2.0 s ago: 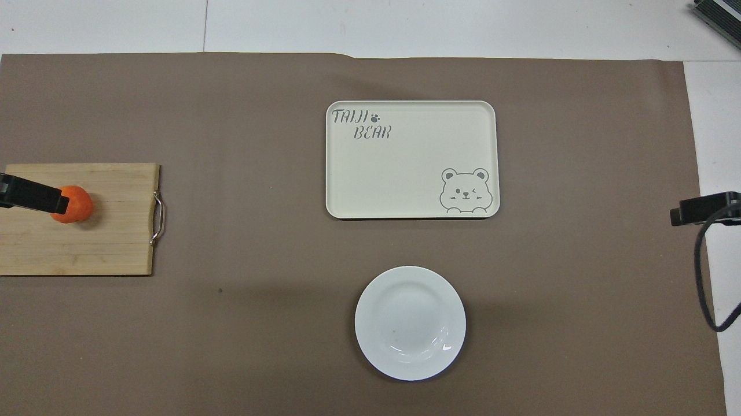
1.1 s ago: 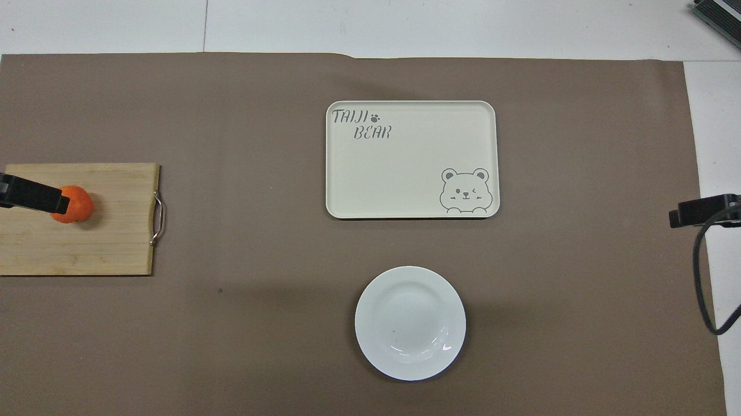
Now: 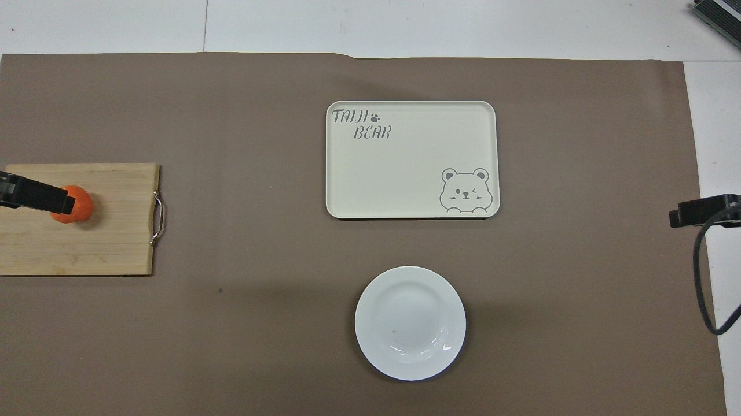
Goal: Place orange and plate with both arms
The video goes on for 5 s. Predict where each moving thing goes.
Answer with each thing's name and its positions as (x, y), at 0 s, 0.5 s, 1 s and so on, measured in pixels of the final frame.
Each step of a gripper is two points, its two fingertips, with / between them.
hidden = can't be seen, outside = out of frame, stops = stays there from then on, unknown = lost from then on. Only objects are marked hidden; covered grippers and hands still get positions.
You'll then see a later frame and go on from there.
robot's left gripper: (64, 204)/outside (65, 204)/outside (65, 204)/outside (64, 202)/outside (46, 195)/outside (49, 179)/outside (59, 174)/(10, 171) (68, 185)/(23, 184) (75, 193)/(32, 196) (84, 199)/(42, 204) (89, 198)/(47, 204)

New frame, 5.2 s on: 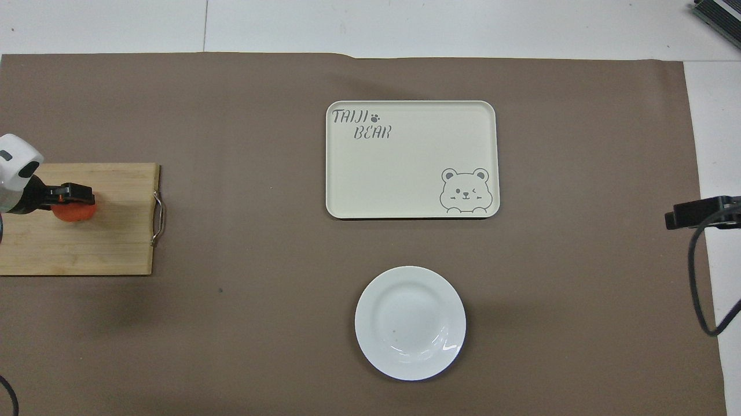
orange: (73, 203) (86, 196) (162, 193) (227, 199) hidden hidden hidden hidden (405, 314) stops
robot's left gripper: (89, 198)/(49, 203) (88, 195)/(54, 199) (166, 185)/(132, 180) (283, 218)/(251, 203) (375, 276)/(342, 259) (412, 308)/(381, 290) (422, 318)/(385, 298) (398, 299)/(357, 282) (324, 247)/(280, 236) (202, 198)/(156, 186) (136, 181)/(85, 166)
robot's right gripper: (738, 221)/(672, 221) (738, 221)/(672, 221) (738, 221)/(672, 221) (738, 221)/(672, 221) (738, 221)/(672, 221) (738, 221)/(672, 221) outside/(679, 221) outside/(678, 221) (701, 225)/(642, 226) (630, 237)/(580, 238) (567, 255)/(527, 254)

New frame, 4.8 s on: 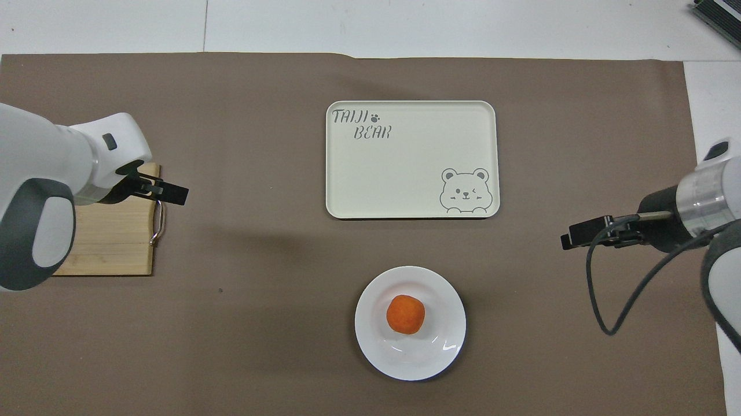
orange: (405, 314) (405, 314) (405, 314) (405, 314) (405, 314) (405, 314) (405, 314) (404, 314) (398, 312) (389, 324) (385, 339)
robot's left gripper: (155, 187)/(106, 173) (108, 173)/(52, 159) (82, 178)/(22, 163) (77, 184)/(16, 168) (65, 177)/(5, 164) (64, 176)/(3, 162) (72, 175)/(11, 161) (72, 175)/(11, 161) (70, 175)/(10, 162) (70, 179)/(10, 165) (69, 195)/(9, 182)
robot's right gripper: (592, 245)/(547, 245) (530, 271)/(495, 273) (510, 295)/(483, 302) (490, 315)/(470, 321) (479, 324)/(461, 326) (467, 332)/(449, 334) (459, 336)/(440, 337) (452, 336)/(438, 337) (446, 336)/(441, 336) stops

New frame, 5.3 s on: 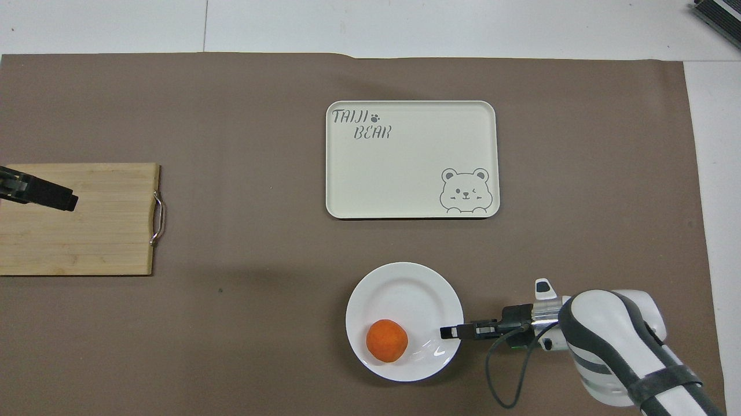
orange: (387, 341) (384, 323) (380, 272) (385, 198) (393, 157) (386, 149) (384, 146) (383, 150) (378, 161) (384, 163) (390, 173)
white plate: (404, 321) (402, 302) (403, 256) (413, 204) (416, 171) (413, 151) (412, 146) (409, 151) (404, 158) stops
robot's right gripper: (442, 333)/(441, 333) (439, 313)/(438, 313) (442, 270)/(441, 270) (453, 217)/(452, 216) (452, 184)/(451, 183) (448, 172)/(447, 172) (445, 167)/(445, 166) (439, 173)/(438, 172) (439, 177)/(438, 177) (451, 179)/(439, 170) (474, 173)/(451, 161)

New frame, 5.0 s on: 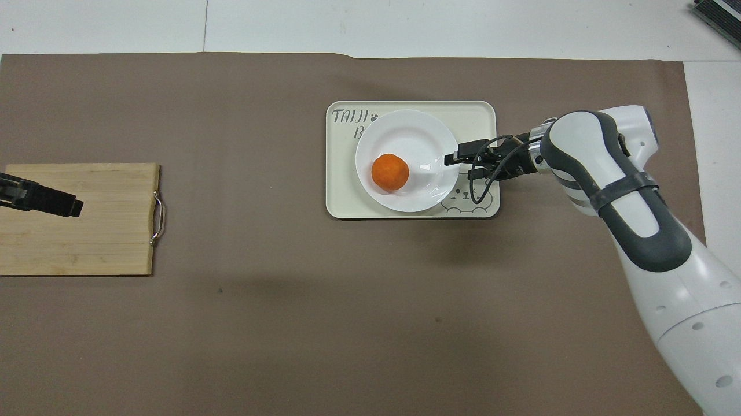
robot's left gripper: (71, 207)/(12, 194) (66, 211)/(6, 199) (60, 210)/outside (54, 206)/outside stops
robot's right gripper: (472, 173)/(450, 161) (510, 159)/(479, 155) (558, 144)/(516, 145) (625, 151)/(576, 153) (694, 175)/(638, 174) outside/(686, 196) outside/(689, 216) outside/(699, 222) outside/(688, 224) stops

